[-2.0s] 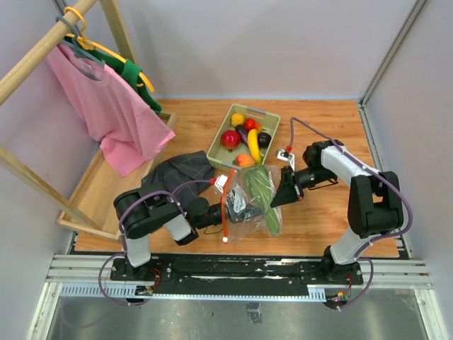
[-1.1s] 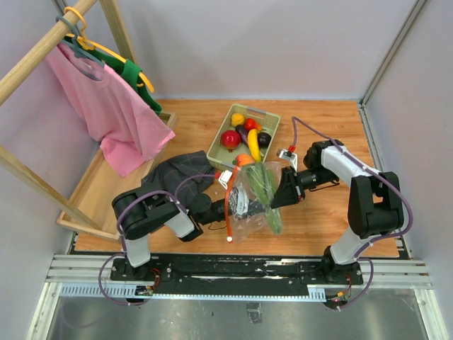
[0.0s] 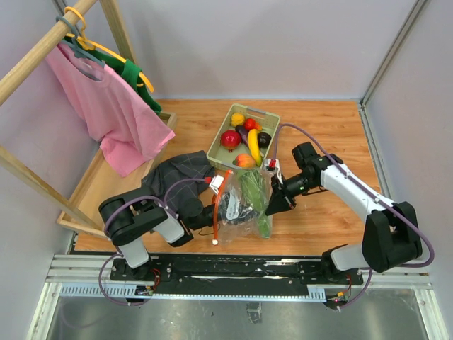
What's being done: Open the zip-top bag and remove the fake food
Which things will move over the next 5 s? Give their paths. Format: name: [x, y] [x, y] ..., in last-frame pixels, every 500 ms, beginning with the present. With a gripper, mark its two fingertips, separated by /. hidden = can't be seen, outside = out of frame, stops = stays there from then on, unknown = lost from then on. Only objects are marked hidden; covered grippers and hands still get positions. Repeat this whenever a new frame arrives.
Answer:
clear zip-top bag with orange zipper: [243, 205] [239, 200] [238, 200] [240, 197] [240, 197] [235, 201] [237, 200] [237, 200] [235, 200] [222, 200] [229, 197]
fake green leafy vegetable: [255, 200] [254, 197] [253, 197] [255, 194] [253, 195] [248, 201] [251, 201] [251, 202] [247, 201] [231, 197] [238, 194]
robot's left gripper: [256, 212]/[259, 212] [253, 207]/[256, 209] [249, 200]/[253, 203] [254, 197]/[258, 202] [253, 200]/[253, 201] [245, 204]/[245, 204] [249, 205]/[249, 205] [249, 205]/[249, 206] [246, 206]/[247, 206] [228, 202]/[228, 202] [235, 200]/[235, 201]
robot's right gripper: [266, 213]/[266, 212] [264, 213]/[263, 213] [264, 214]/[264, 213] [264, 214]/[264, 213] [268, 210]/[267, 208] [273, 205]/[271, 194] [273, 199]/[266, 182] [275, 188]/[274, 182] [278, 184]/[278, 183] [287, 194]/[288, 181] [276, 196]/[272, 169]

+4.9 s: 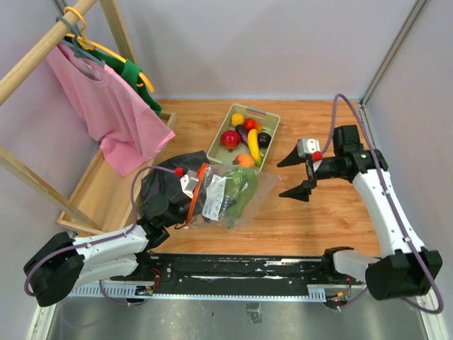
clear zip-top bag with orange zipper: [229, 196] [228, 198] [221, 198] [225, 195] [222, 194] [225, 195] [228, 198] [227, 199] [222, 197] [219, 202] [220, 203]
fake green leafy vegetable: [238, 194] [237, 196] [225, 196] [226, 191] [216, 190] [221, 192] [228, 194] [220, 194] [210, 189] [184, 171] [178, 165]
robot's left gripper: [235, 200]/[235, 200] [235, 203]/[235, 204] [221, 200]/[222, 201] [224, 197]/[225, 198] [210, 192]/[211, 193] [211, 192]/[211, 192] [228, 201]/[228, 202] [220, 198]/[220, 199] [209, 191]/[209, 192] [193, 181]/[193, 181] [183, 177]/[184, 178]
robot's right gripper: [279, 195]/[277, 167] [265, 188]/[265, 184] [266, 189]/[266, 188] [269, 186]/[269, 185] [270, 184]/[270, 184] [270, 192]/[273, 178] [259, 201]/[255, 175] [255, 193]/[255, 192] [253, 190]/[253, 189] [251, 192]/[251, 191] [255, 194]/[255, 193]

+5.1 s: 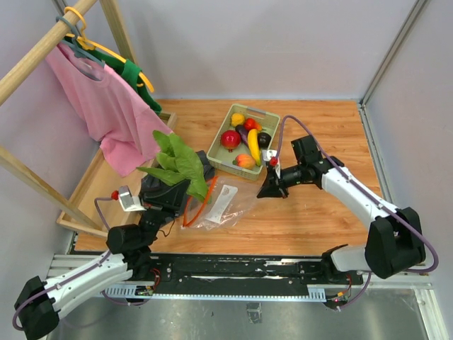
clear zip-top bag with orange zipper: [220, 203] [248, 188] [270, 183] [278, 176] [280, 177] [289, 178] [300, 181] [303, 182] stops
fake green leafy vegetable: [178, 165] [209, 141] [241, 126] [255, 125] [258, 132] [263, 137] stops
robot's left gripper: [188, 177]/[188, 178] [209, 154]/[210, 155] [241, 132]/[241, 132] [253, 132]/[253, 132] [240, 126]/[254, 125] [234, 115]/[248, 115] [275, 139]/[287, 137] [293, 155]/[306, 148] [286, 154]/[297, 145] [245, 145]/[264, 151] [189, 123]/[212, 130]
robot's right gripper: [257, 196]/[257, 195] [279, 185]/[279, 185] [304, 187]/[304, 186] [310, 187]/[310, 186] [311, 187]/[312, 186] [321, 180]/[322, 179] [334, 174]/[337, 169] [320, 158]/[338, 143] [312, 153]/[333, 140] [315, 145]/[335, 134] [325, 124]/[351, 112]

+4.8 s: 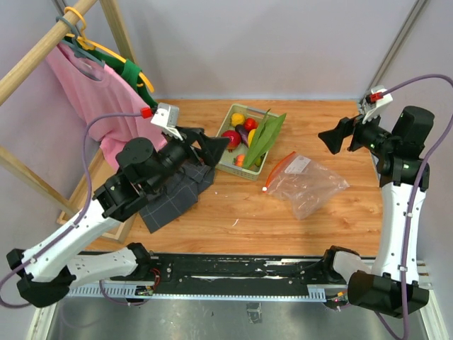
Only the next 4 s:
robot's left gripper: [204, 129]/[228, 137] [186, 123]/[208, 129] [190, 125]/[211, 133] [190, 127]/[210, 136] [191, 131]/[211, 139] [192, 130]/[212, 138] [193, 122]/[214, 131] [194, 125]/[215, 134] [187, 127]/[210, 134]
robot's right gripper: [320, 133]/[344, 123] [327, 121]/[354, 108] [326, 124]/[352, 110] [325, 132]/[351, 118] [325, 135]/[352, 121] [325, 135]/[352, 121] [324, 135]/[348, 122] [331, 136]/[356, 125] [336, 131]/[364, 121]

